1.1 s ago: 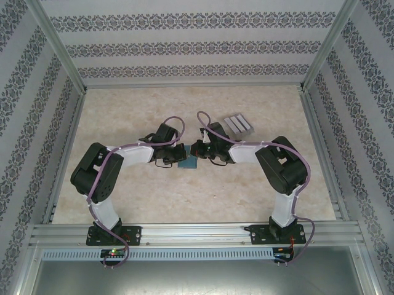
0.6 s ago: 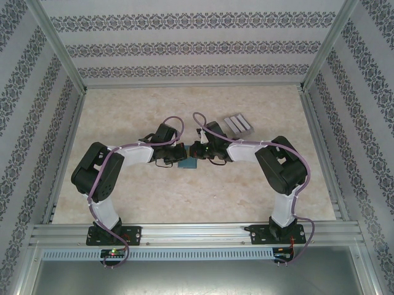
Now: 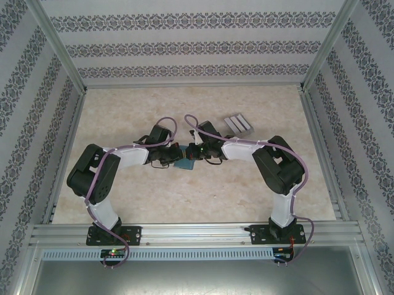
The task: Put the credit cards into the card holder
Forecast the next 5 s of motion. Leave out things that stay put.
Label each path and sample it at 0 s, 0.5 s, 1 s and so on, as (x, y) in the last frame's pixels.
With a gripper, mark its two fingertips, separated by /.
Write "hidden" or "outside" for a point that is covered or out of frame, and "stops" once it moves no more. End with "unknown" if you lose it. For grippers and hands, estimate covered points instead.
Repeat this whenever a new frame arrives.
robot's left gripper: (182, 157)/(182, 157) (180, 158)/(180, 158) (180, 158)/(180, 158) (172, 158)/(172, 158) (170, 159)/(171, 159) (159, 157)/(160, 157) (144, 155)/(147, 153) (110, 148)/(130, 138) (98, 159)/(120, 149) (115, 149)/(137, 152) (117, 143)/(137, 144)
robot's right gripper: (187, 156)/(187, 156) (184, 155)/(184, 155) (183, 155)/(184, 155) (181, 156)/(181, 156) (179, 158)/(179, 157) (179, 158)/(180, 158) (180, 159)/(182, 158) (184, 143)/(195, 139) (244, 143)/(268, 138) (259, 153)/(282, 153) (259, 137)/(280, 137)

